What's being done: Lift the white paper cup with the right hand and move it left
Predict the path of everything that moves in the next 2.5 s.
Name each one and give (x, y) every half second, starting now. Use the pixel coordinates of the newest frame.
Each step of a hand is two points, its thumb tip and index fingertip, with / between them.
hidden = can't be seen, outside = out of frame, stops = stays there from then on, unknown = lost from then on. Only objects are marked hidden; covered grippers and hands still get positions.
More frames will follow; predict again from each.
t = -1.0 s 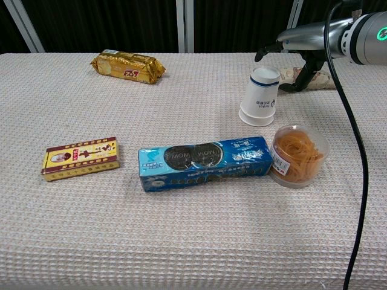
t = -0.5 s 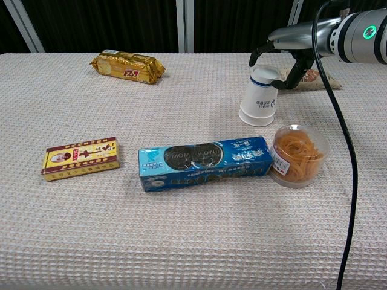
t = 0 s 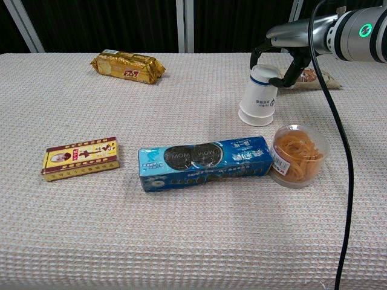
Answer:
white paper cup: (261, 91) (263, 73) (235, 39) (227, 95) (228, 99) (227, 100)
right robot hand: (270, 81)/(252, 68) (273, 63)/(254, 48) (247, 24)/(228, 7) (235, 86)/(218, 71) (238, 91)/(220, 75) outside

